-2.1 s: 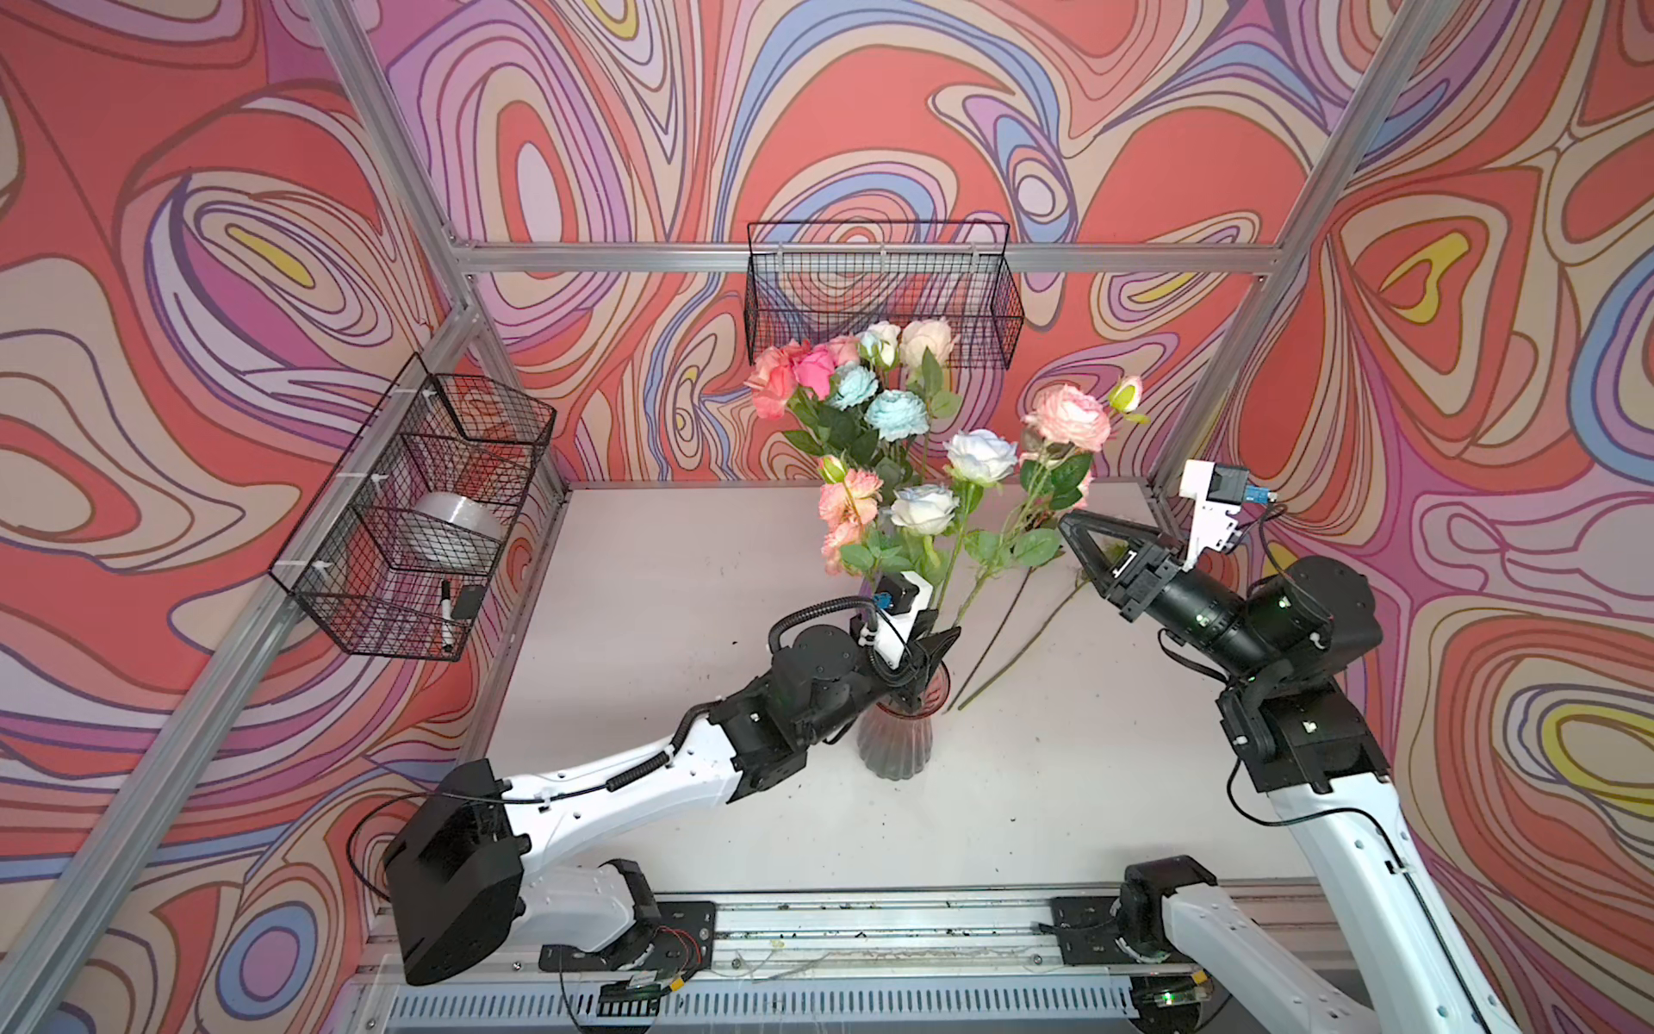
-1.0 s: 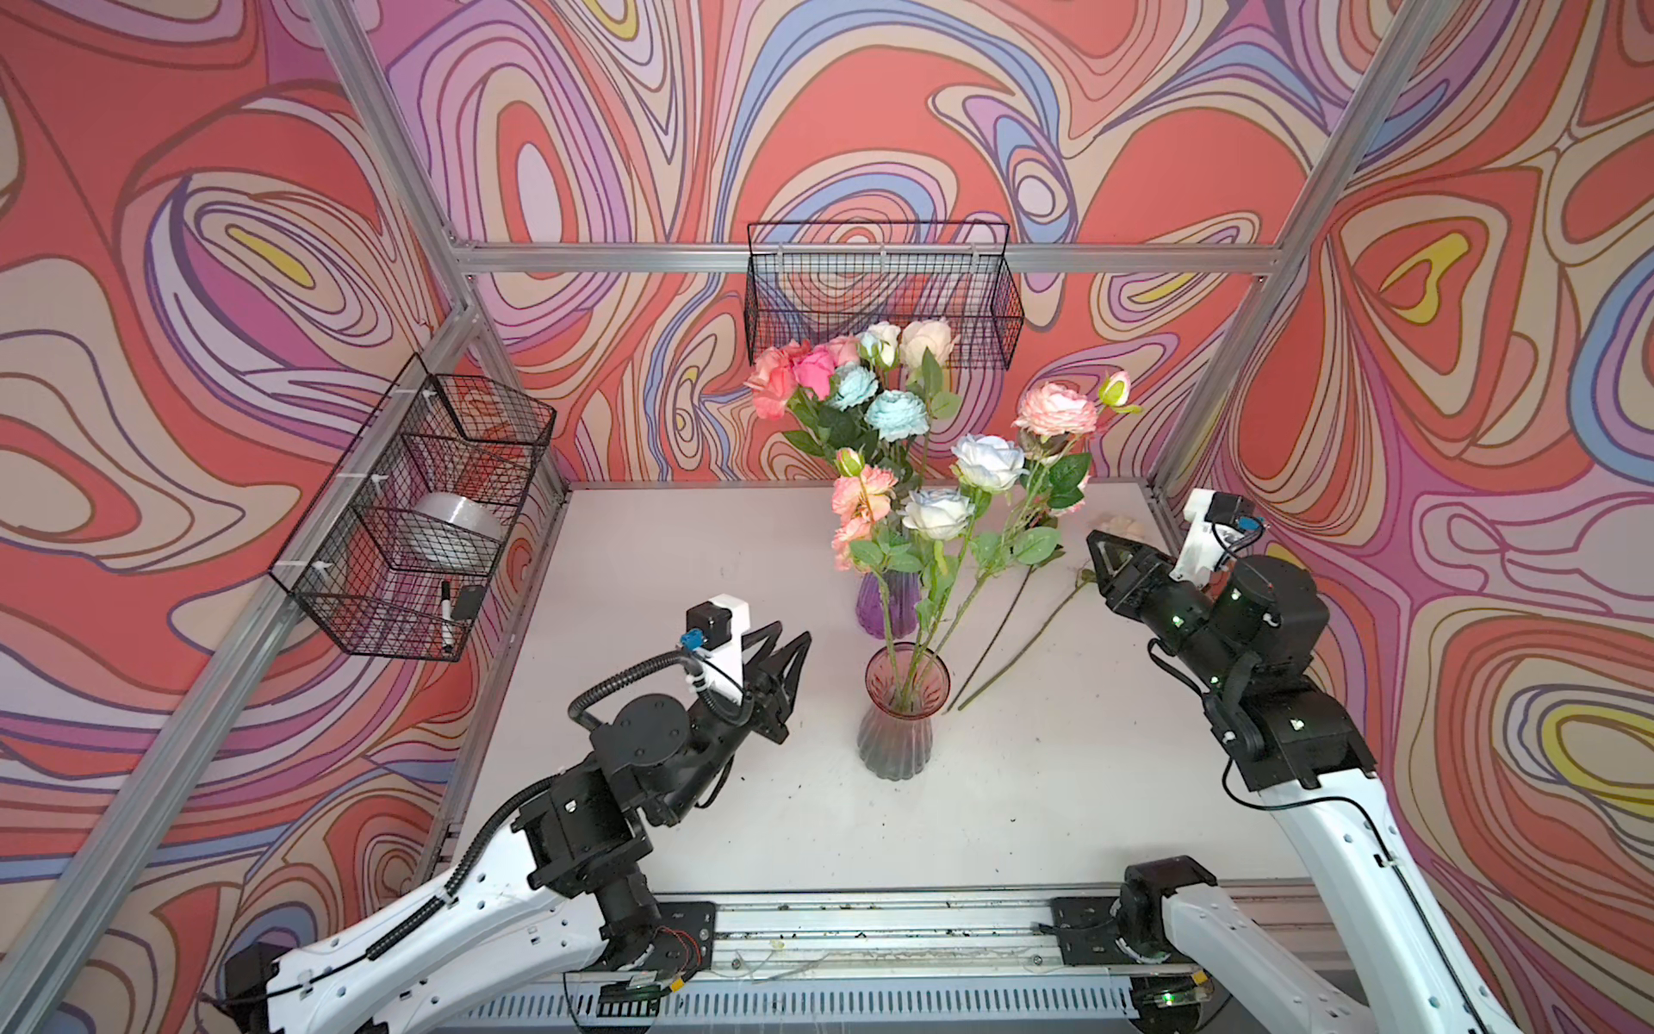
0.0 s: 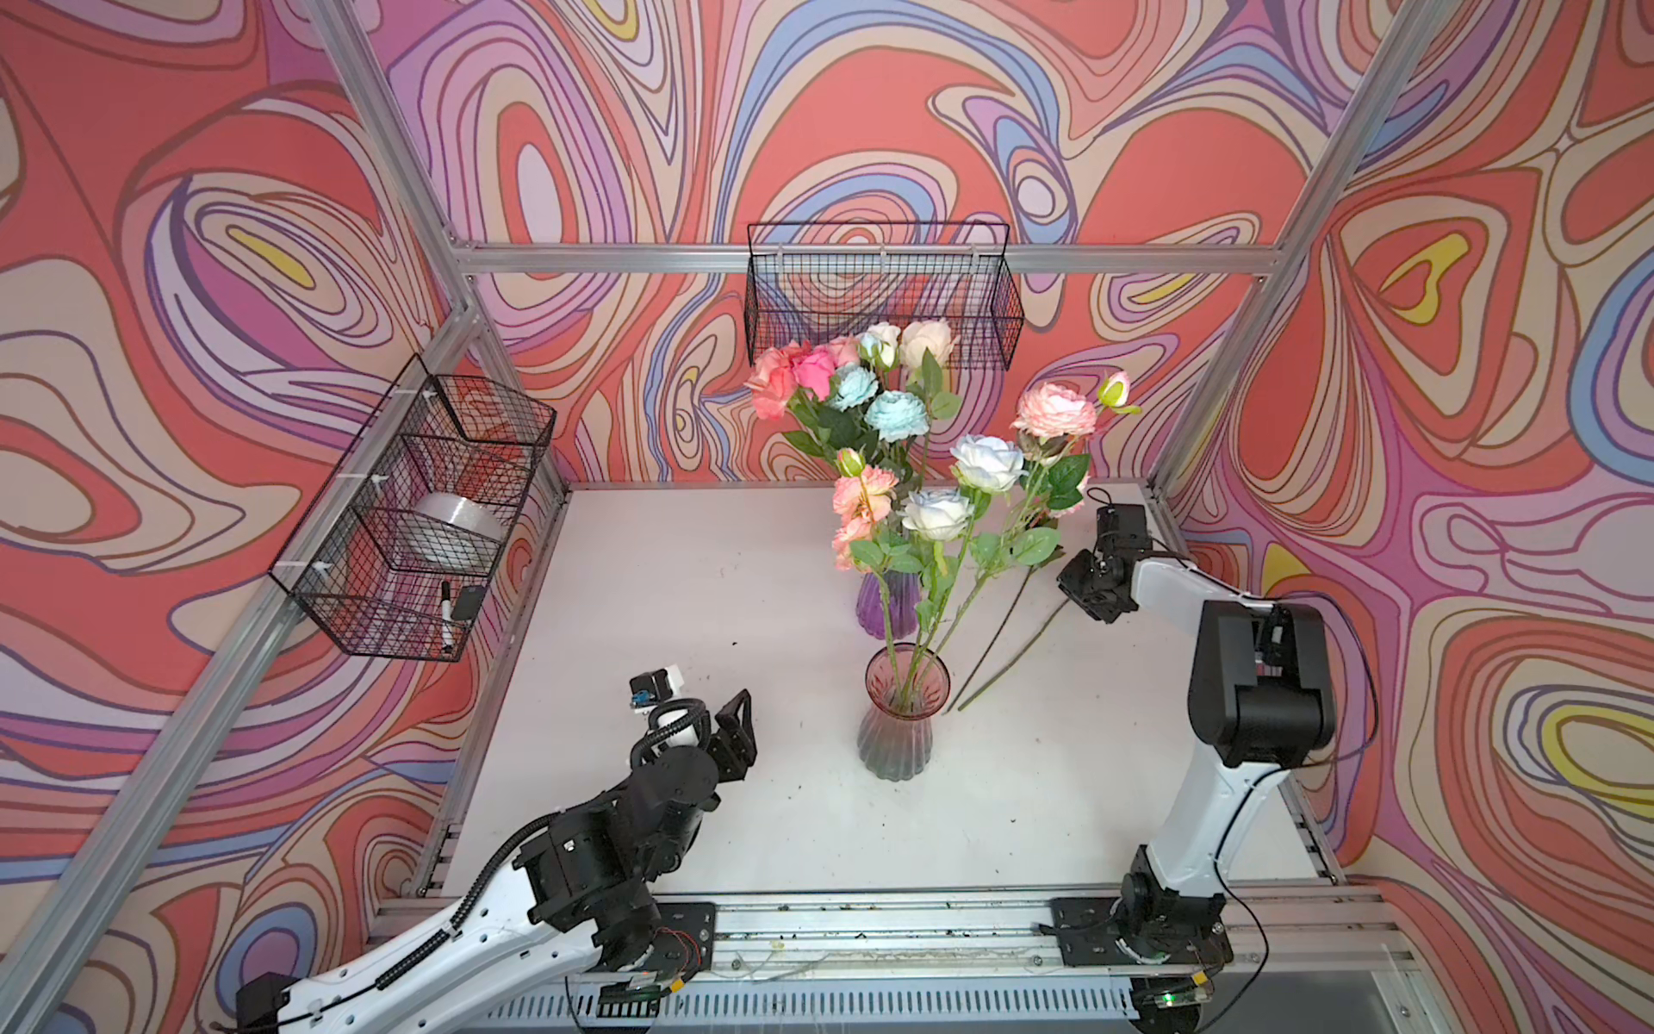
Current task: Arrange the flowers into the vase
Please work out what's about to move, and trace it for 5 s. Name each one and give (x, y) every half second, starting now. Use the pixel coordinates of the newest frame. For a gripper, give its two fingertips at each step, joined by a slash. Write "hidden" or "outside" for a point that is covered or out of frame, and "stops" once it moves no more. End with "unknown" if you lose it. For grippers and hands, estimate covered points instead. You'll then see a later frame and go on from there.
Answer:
cream rose with long stem: (1054, 602) (1065, 597) (1081, 590) (1127, 566) (1180, 503) (1194, 451) (1050, 446) (969, 451) (938, 455) (905, 527) (825, 594)
robot's left gripper: (701, 702)/(746, 693) (697, 700)/(744, 691) (699, 691)/(748, 683) (700, 682)/(764, 673) (708, 668)/(774, 658) (717, 663)/(781, 653) (728, 657)/(791, 649) stops
robot's right gripper: (1066, 586)/(1080, 598) (1065, 594)/(1066, 594) (1091, 566)/(1091, 566) (1119, 556)/(1119, 556) (1150, 516)/(1150, 516) (1172, 466)/(1172, 466) (1026, 457)/(1026, 457) (947, 474)/(947, 474) (928, 482)/(928, 482) (895, 574)/(898, 571) (908, 599)/(918, 590)

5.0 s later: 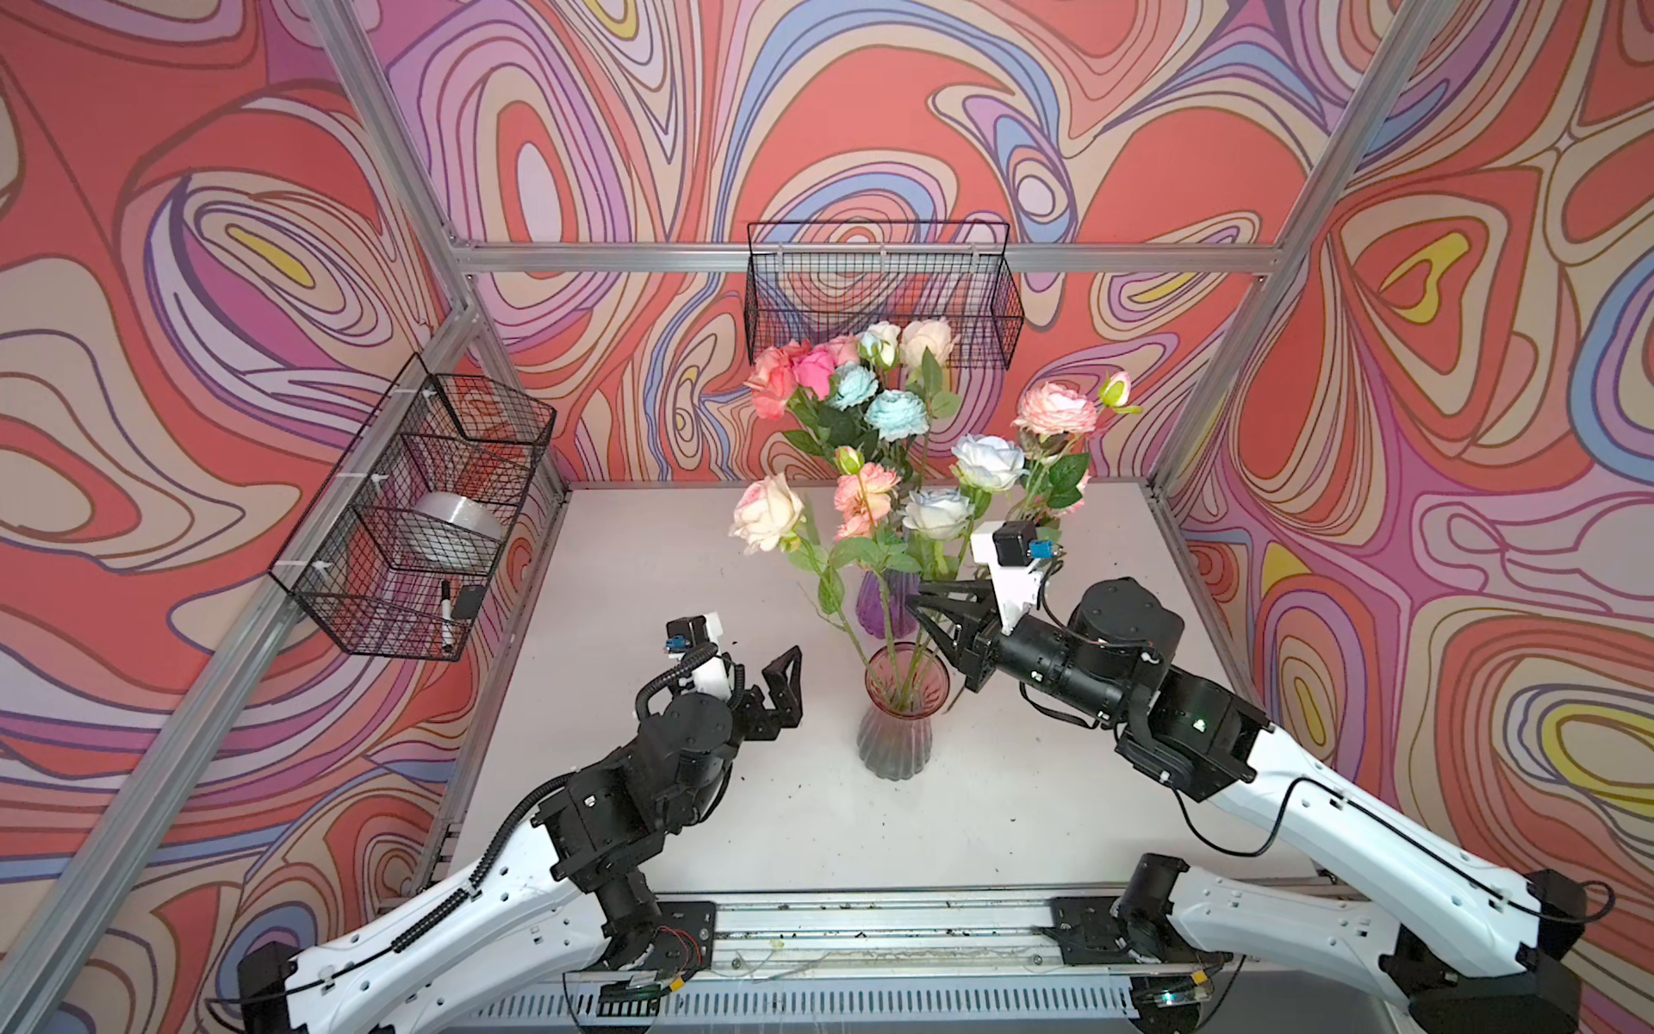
bright pink rose with long stem: (1029, 574) (1029, 574) (1029, 574) (1029, 574) (1029, 574) (1029, 574) (1029, 574) (1029, 575) (1033, 574) (1046, 567) (1078, 552)
robot's left gripper: (732, 655)/(797, 650) (741, 655)/(806, 651) (725, 689)/(783, 671) (707, 712)/(760, 688) (705, 715)/(757, 692) (694, 719)/(747, 696) (696, 718)/(753, 698) (697, 715)/(754, 695) (694, 710)/(751, 690) (702, 670)/(764, 660) (725, 653)/(789, 659)
robot's right gripper: (908, 599)/(918, 590) (958, 592)/(968, 585) (1020, 614)/(1031, 613) (1071, 603)/(1082, 607) (1044, 590)/(1054, 594) (1025, 586)/(1035, 591) (1024, 570)/(1034, 575) (1025, 573)/(1028, 575) (1031, 577)/(1031, 577) (1051, 555)/(1051, 555) (1076, 550)/(1076, 550)

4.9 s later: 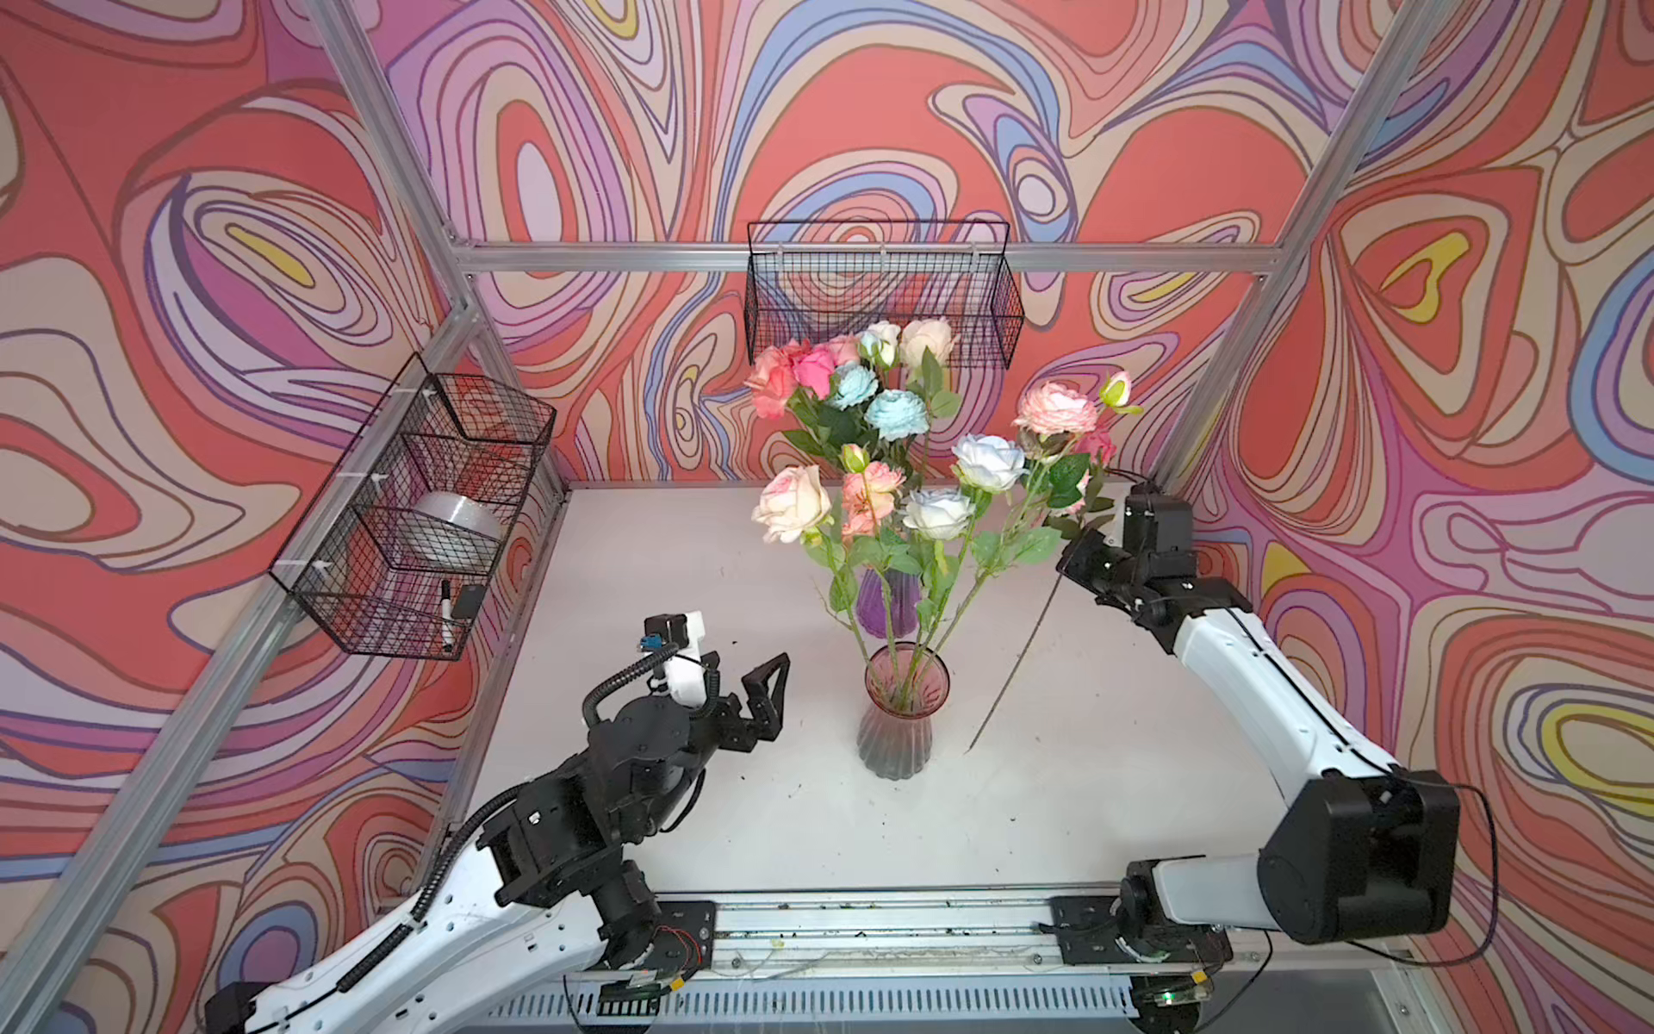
bright pink rose with long stem: (1062, 558) (1140, 525) (1146, 524) (1153, 523) (1151, 521) (1081, 491) (991, 465) (959, 491) (944, 531) (946, 568) (954, 610)
robot's left gripper: (721, 655)/(786, 659) (790, 635)/(844, 660) (960, 582)/(999, 631) (1075, 619)/(1111, 659) (1105, 635)/(1109, 639) (1065, 592)/(1068, 595) (972, 507)/(975, 509) (959, 539)/(962, 541) (937, 592)/(940, 594) (933, 600)/(940, 604) (900, 609)/(935, 630)
robot's right gripper: (1068, 551)/(1068, 551) (1138, 526)/(1138, 526) (1149, 529)/(1149, 529) (1135, 542)/(1135, 542) (1119, 550)/(1119, 550) (1139, 562)/(1149, 550) (1147, 552)/(1163, 549) (1138, 557)/(1156, 555) stops

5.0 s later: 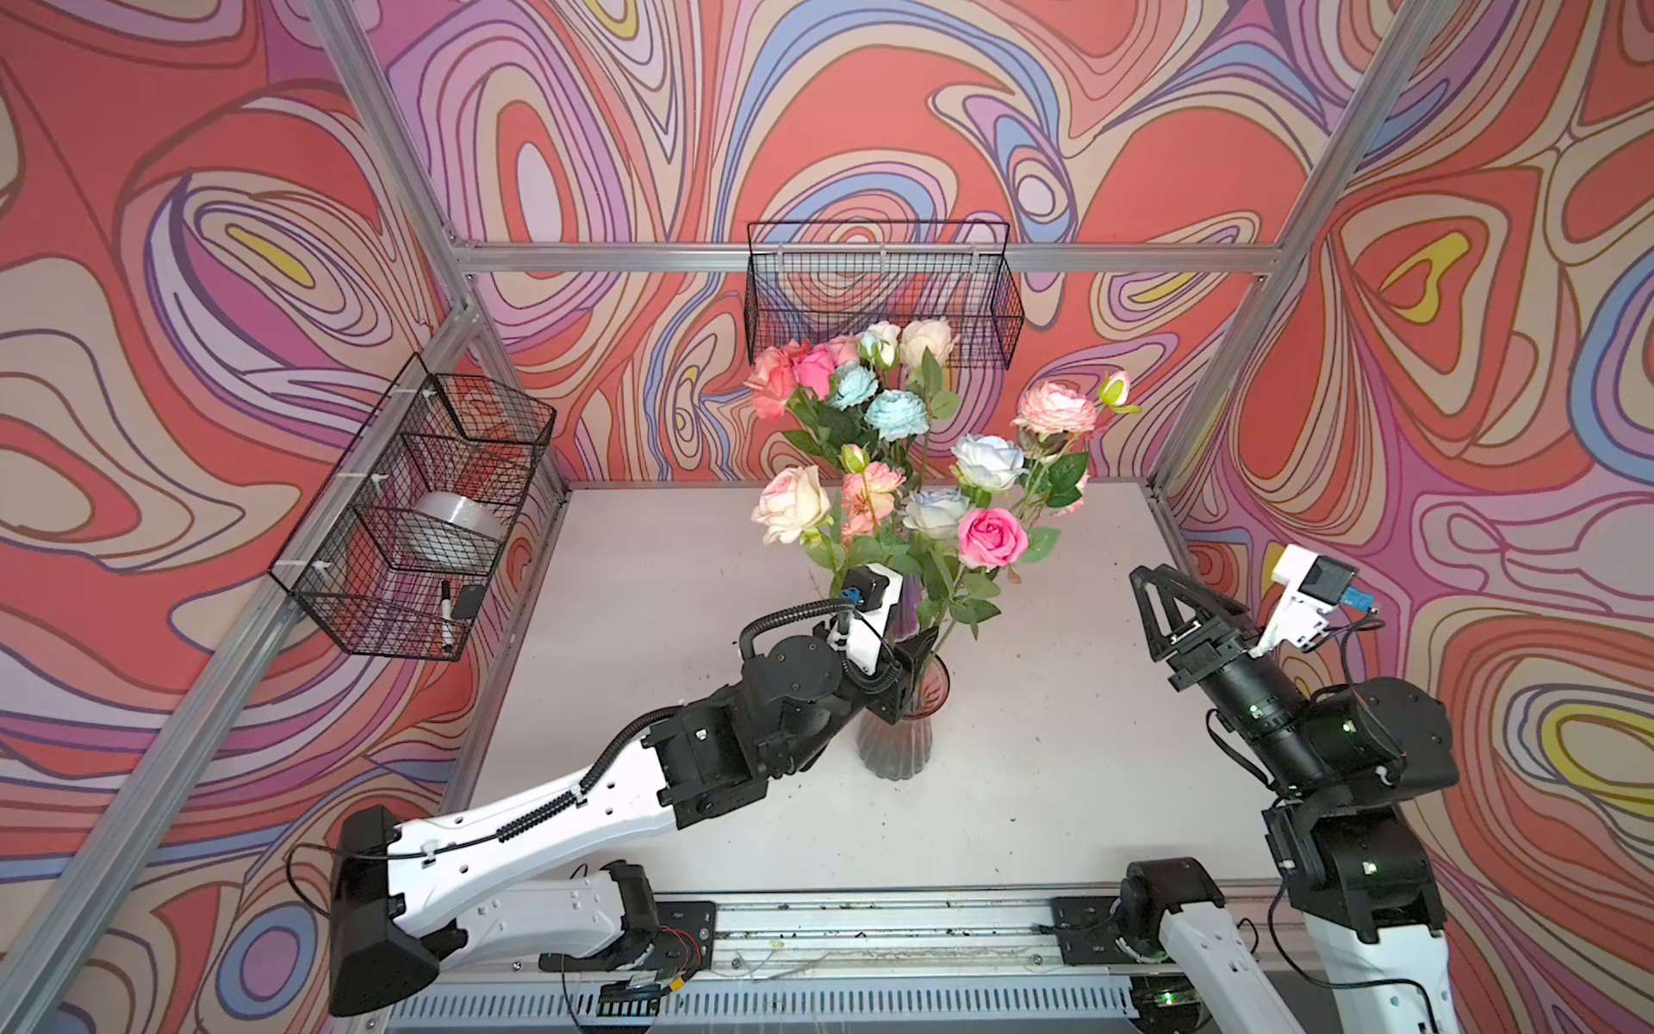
robot's left gripper: (900, 609)/(935, 630) (864, 610)/(906, 638) (726, 627)/(806, 659) (720, 637)/(796, 674) (651, 601)/(730, 614) (612, 650)/(678, 643) (626, 624)/(690, 619) stops
robot's right gripper: (1135, 568)/(1154, 568) (1130, 566)/(1150, 568) (1114, 567)/(1150, 587) (1119, 572)/(1173, 608) (1090, 559)/(1140, 593) (1052, 581)/(1111, 584) (1046, 628)/(1105, 631) (1035, 586)/(1093, 587) (1034, 599)/(1091, 600) stops

